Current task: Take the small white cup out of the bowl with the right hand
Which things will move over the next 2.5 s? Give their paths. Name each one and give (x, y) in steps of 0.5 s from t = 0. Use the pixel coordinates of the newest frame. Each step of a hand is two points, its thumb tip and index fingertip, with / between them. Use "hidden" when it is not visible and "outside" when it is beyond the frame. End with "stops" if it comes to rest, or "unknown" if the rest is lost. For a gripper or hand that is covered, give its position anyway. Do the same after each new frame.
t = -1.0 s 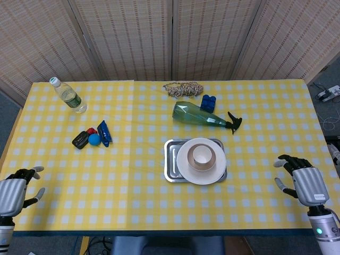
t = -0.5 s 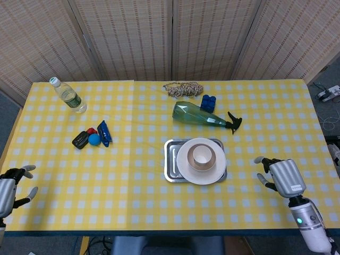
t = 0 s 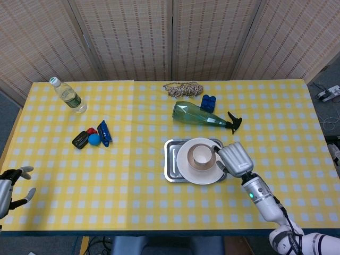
small white cup: (202, 155) (202, 155) (196, 156) (176, 163) (157, 169) (150, 171)
beige bowl: (201, 157) (201, 157) (199, 158) (192, 158) stops
white plate: (201, 161) (201, 161) (199, 161) (194, 162) stops
left robot hand: (35, 189)/(33, 168) (31, 189)/(28, 168) (29, 189)/(26, 168) (26, 188)/(23, 168) (22, 188)/(18, 168) (18, 188)/(14, 169)
right robot hand: (217, 162)/(214, 147) (203, 165)/(199, 154) (197, 167)/(193, 157) (179, 172)/(175, 164) (159, 177)/(154, 170) (150, 178)/(146, 172)

